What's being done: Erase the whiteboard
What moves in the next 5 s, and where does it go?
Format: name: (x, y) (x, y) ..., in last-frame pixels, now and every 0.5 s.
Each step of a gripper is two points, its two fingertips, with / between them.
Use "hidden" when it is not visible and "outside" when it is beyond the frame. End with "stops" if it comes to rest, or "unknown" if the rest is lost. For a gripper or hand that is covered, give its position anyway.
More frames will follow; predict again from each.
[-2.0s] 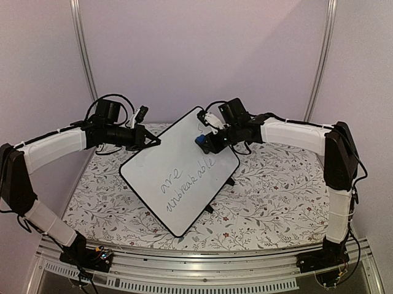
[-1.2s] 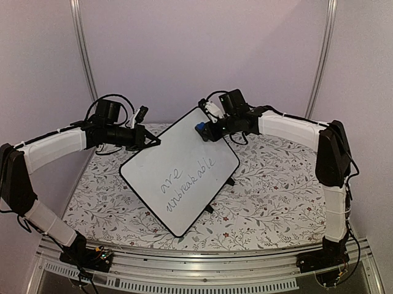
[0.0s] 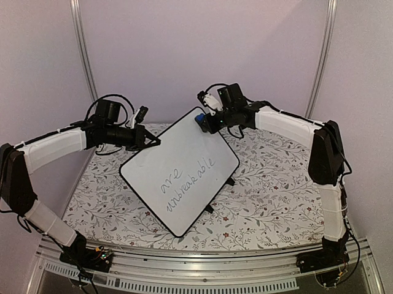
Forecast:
blue and black eraser: (202, 123) (204, 123) (201, 124) (193, 126) (193, 131) (198, 148) (188, 166) (190, 162) (188, 164) (185, 168) (183, 173)
robot's right gripper: (200, 126)/(204, 123) (210, 144)/(214, 141) (199, 122)/(204, 119) (182, 132)/(186, 129) (199, 123)/(203, 120) (192, 157)/(196, 153) (187, 164)/(192, 160) (188, 160)/(193, 156) (185, 167)/(191, 163) (179, 172)/(184, 167) (174, 179)/(179, 175)

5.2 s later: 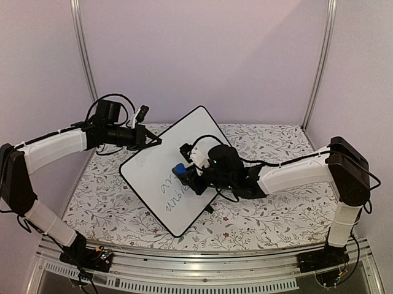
blue and black eraser: (182, 175) (174, 179) (166, 188) (166, 195) (171, 200) (171, 194) (175, 190) (178, 188) (179, 180) (182, 181) (181, 167)
robot's right gripper: (180, 175)/(185, 170) (174, 175)/(179, 169) (163, 189)/(167, 182) (165, 195)/(168, 189) (172, 203)/(176, 196) (163, 183)/(167, 176) (179, 195)/(183, 189) (171, 175)/(176, 169) (181, 186)/(186, 180) (178, 180)/(183, 174) (180, 170)/(185, 164)

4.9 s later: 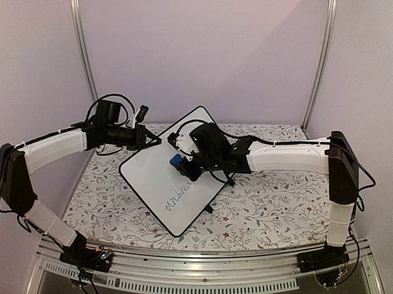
blue and black eraser: (180, 165) (190, 179) (188, 178) (179, 174) (210, 166) (222, 142) (221, 138) (209, 140) (194, 153) (206, 143) (208, 136)
robot's right gripper: (179, 168)/(184, 162) (189, 181)/(194, 176) (185, 179)/(190, 174) (179, 176)/(183, 170) (208, 169)/(213, 164) (220, 142)/(226, 139) (218, 137)/(224, 135) (203, 141)/(209, 138) (188, 155)/(193, 151) (201, 145)/(207, 142) (205, 135)/(211, 132)

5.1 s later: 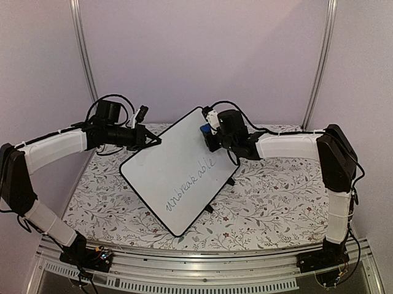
blue and black eraser: (208, 135) (188, 154) (188, 158) (205, 139) (210, 132) (203, 132) (210, 127) (206, 130) (192, 143) (182, 169) (173, 201)
robot's right gripper: (203, 136)/(209, 132) (183, 156)/(189, 151) (178, 169)/(184, 163) (216, 121)/(222, 118) (207, 131)/(213, 128) (197, 132)/(203, 128) (210, 126)/(216, 123) (205, 128)/(211, 124) (188, 144)/(194, 139) (178, 173)/(183, 166) (171, 205)/(175, 197)

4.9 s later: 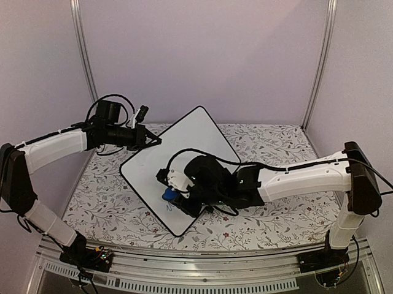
blue and black eraser: (174, 199) (172, 206) (171, 212) (184, 225) (169, 210) (177, 216) (180, 219) (181, 220) (181, 215) (179, 202) (186, 208)
robot's right gripper: (171, 202)/(175, 195) (168, 212)/(172, 205) (170, 214)/(174, 207) (184, 227)/(187, 220) (168, 210)/(172, 203) (178, 219)/(182, 212) (171, 213)/(175, 205) (175, 217)/(179, 210) (181, 218)/(185, 210) (175, 195)/(179, 188) (189, 214)/(193, 207)

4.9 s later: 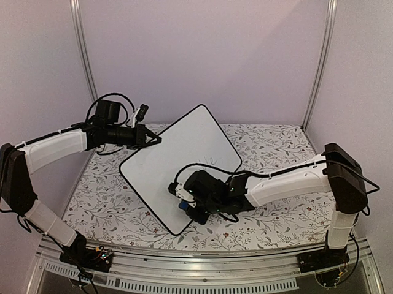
blue and black eraser: (188, 209) (178, 201) (176, 202) (186, 214) (172, 200) (183, 208) (190, 196) (187, 180) (188, 195) stops
robot's right gripper: (187, 211)/(192, 204) (177, 203)/(181, 196) (175, 204)/(179, 197) (186, 216)/(190, 209) (171, 201)/(176, 193) (183, 210)/(187, 203) (189, 198)/(194, 191) (185, 184)/(190, 178) (188, 202)/(193, 195) (182, 195)/(186, 188) (186, 201)/(191, 194)

